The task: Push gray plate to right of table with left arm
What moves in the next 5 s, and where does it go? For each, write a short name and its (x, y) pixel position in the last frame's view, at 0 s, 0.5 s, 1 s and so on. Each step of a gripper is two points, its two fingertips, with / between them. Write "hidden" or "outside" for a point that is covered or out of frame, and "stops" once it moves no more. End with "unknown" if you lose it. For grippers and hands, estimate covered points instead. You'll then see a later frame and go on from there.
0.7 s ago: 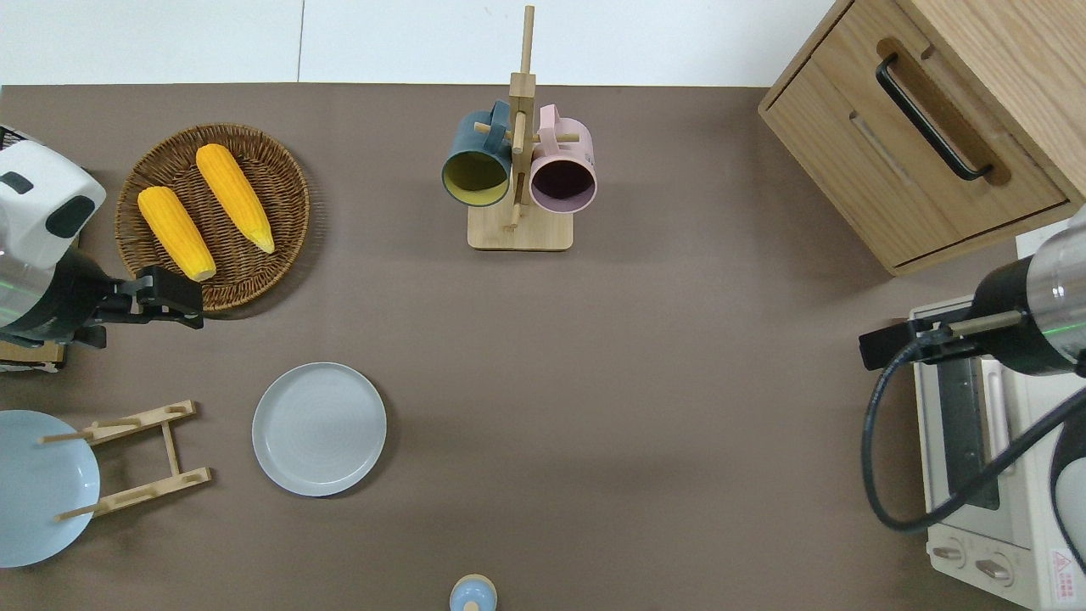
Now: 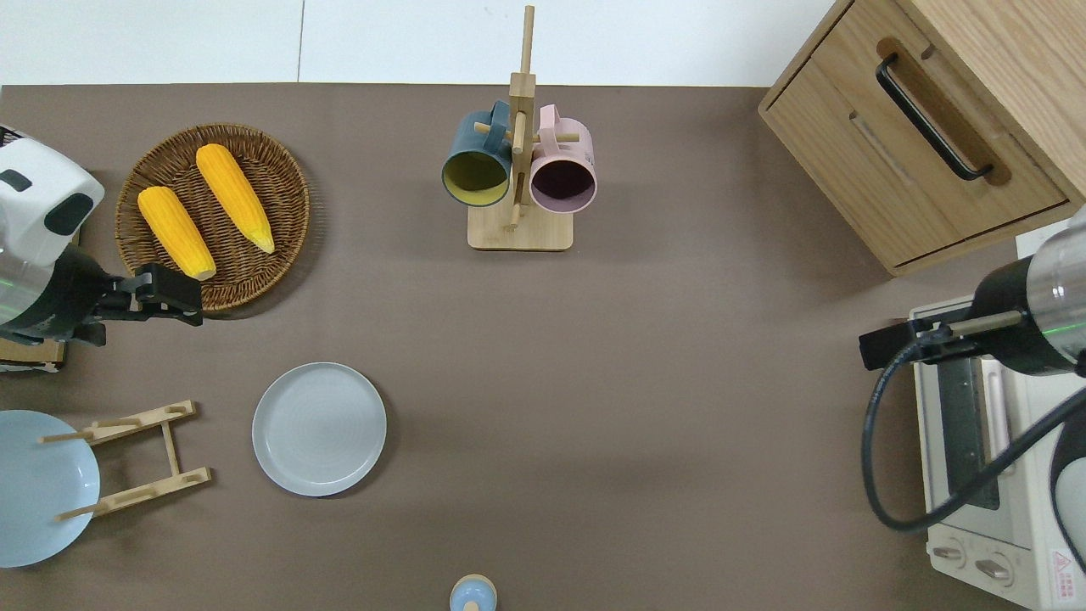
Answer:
robot's left gripper: (200, 318)/(110, 337) (195, 315)/(106, 335) (191, 318)/(104, 336) (204, 356)/(126, 373) (242, 385)/(173, 400) (271, 420)/(208, 434) (280, 436)/(219, 452) (288, 435)/(231, 449) (274, 438)/(261, 442) stops

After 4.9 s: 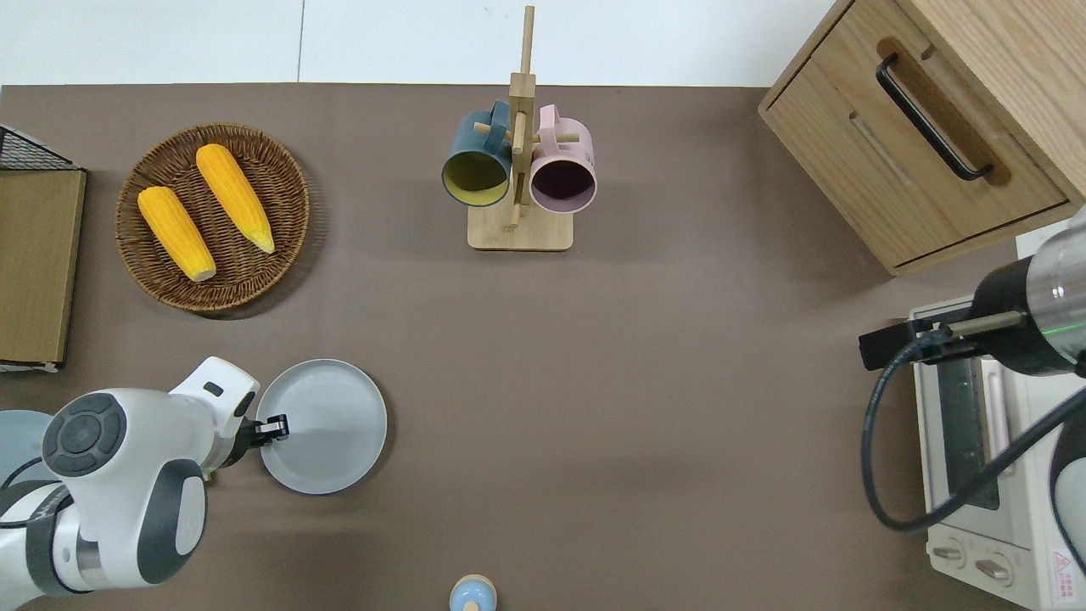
gray plate: (321, 426) (341, 417) (362, 408) (380, 400) (440, 404) (524, 413) (590, 433) (635, 452) stops
robot's left gripper: (271, 438)/(265, 440) (272, 438)/(265, 440) (283, 434)/(276, 436) (344, 422)/(338, 425) (425, 432)/(419, 435) (513, 454)/(508, 458) (580, 485)/(575, 489) (595, 494)/(591, 498) (601, 488)/(586, 502) (611, 471)/(566, 515) (486, 431)/(414, 471)

